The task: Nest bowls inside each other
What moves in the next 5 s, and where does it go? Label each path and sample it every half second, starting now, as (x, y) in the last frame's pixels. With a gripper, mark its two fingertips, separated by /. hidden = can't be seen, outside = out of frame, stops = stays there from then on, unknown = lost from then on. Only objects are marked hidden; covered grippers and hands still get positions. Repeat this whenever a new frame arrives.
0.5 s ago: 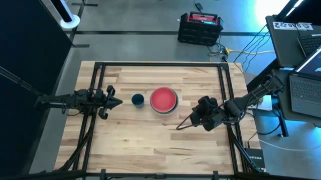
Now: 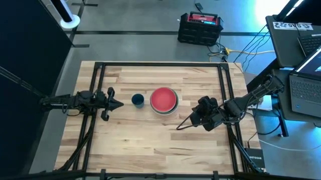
robot's right gripper: (192, 109)/(192, 109) (191, 106)/(191, 106) (197, 95)/(197, 95) (202, 106)/(202, 106) (204, 110)/(204, 110) (204, 109)/(204, 109) (201, 113)/(201, 113) (198, 104)/(198, 104) (199, 95)/(199, 95) stops

